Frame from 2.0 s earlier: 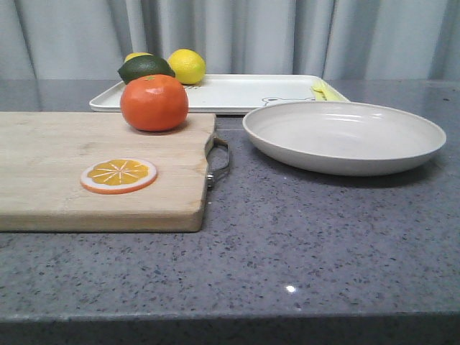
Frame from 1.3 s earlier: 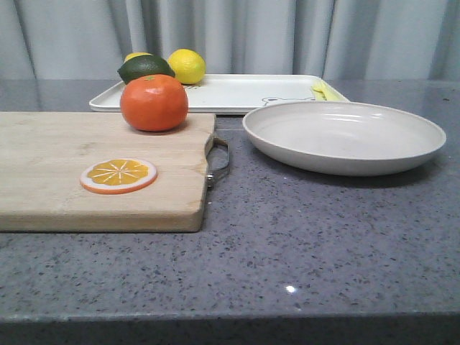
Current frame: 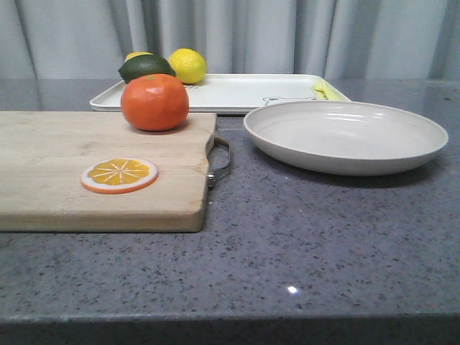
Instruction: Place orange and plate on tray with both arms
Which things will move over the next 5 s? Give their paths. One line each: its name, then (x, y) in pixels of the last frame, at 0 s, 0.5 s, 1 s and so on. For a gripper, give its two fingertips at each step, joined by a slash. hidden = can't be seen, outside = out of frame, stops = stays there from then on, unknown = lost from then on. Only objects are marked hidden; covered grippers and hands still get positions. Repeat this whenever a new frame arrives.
whole orange: (155, 103) (155, 103) (155, 103) (155, 103) (155, 103) (155, 103) (155, 103) (156, 103) (157, 95) (221, 33) (304, 70)
robot's left gripper: outside outside outside outside (129, 33)/(178, 34) (152, 56)/(200, 59) (153, 89)/(198, 93) (157, 108)/(198, 113) (161, 107)/(195, 111) (218, 33)/(256, 33) (313, 75)/(355, 80)

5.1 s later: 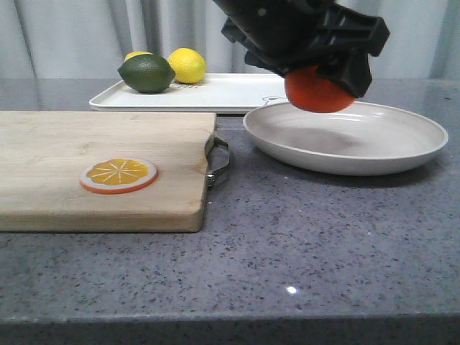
whole orange: (321, 83) (319, 96) (318, 109) (319, 122) stops
robot's left gripper: (322, 85)/(365, 91) (322, 110)/(363, 119) (320, 114)/(364, 123) (315, 110)/(371, 122) (313, 9)/(374, 15) outside outside outside outside stops
robot's right gripper: outside outside outside outside outside outside outside outside outside (405, 78)/(447, 88) (396, 114)/(433, 123)

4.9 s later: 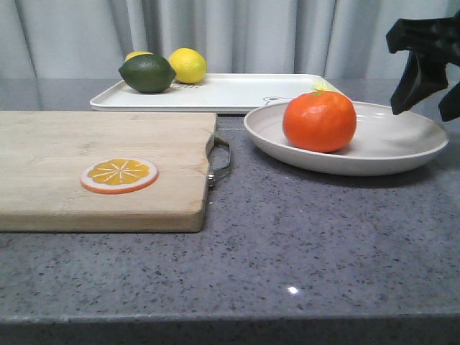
whole orange: (319, 122) (319, 122) (317, 123) (304, 115) (273, 70) (242, 25) (228, 67) (225, 78) stops
round white plate: (345, 138) (345, 138) (343, 138) (328, 131) (294, 84) (261, 38) (243, 76) (240, 86) stops
robot's right gripper: (397, 108)/(436, 117) (392, 135)/(428, 142) (398, 143)/(414, 146) (398, 138)/(403, 140) (378, 51)/(382, 52) (323, 32)/(326, 33) (296, 67)/(298, 68) (291, 83)/(293, 84) (290, 82)/(292, 83) (279, 76)/(303, 86) (298, 12)/(324, 22)

